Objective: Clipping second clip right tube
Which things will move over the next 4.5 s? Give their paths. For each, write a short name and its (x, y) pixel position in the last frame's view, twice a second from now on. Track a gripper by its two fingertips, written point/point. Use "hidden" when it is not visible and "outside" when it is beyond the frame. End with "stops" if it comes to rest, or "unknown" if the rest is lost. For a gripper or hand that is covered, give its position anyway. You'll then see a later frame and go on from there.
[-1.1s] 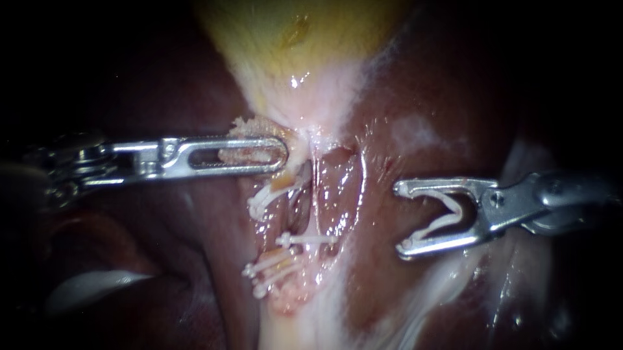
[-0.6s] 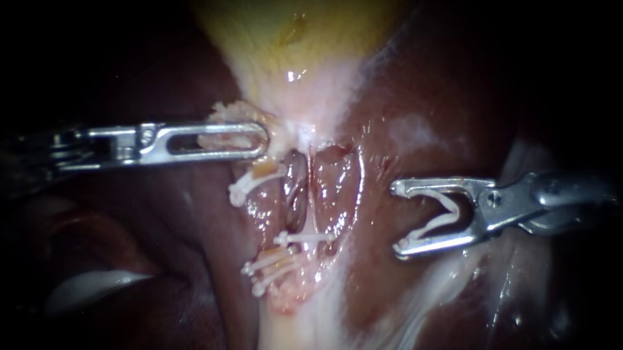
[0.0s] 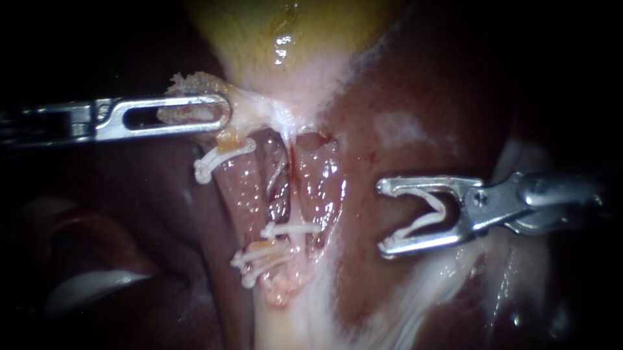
white surgical clip: (417, 213) (381, 203) (342, 207) (303, 210) (299, 216) (295, 226) (288, 244) stops
thin pink artery tube: (295, 187) (296, 188) (297, 188) (298, 189) (297, 190) (295, 193) (288, 198) (288, 199) (291, 199) (293, 200)
right gripper: (379, 186)/(382, 251) (347, 181)/(343, 234) (311, 188)/(305, 235) (275, 194)/(268, 236) (272, 201)/(264, 244) (267, 211)/(260, 255) (255, 229)/(252, 278) (253, 232)/(250, 273) (249, 242)/(248, 249) (253, 244)/(253, 252)

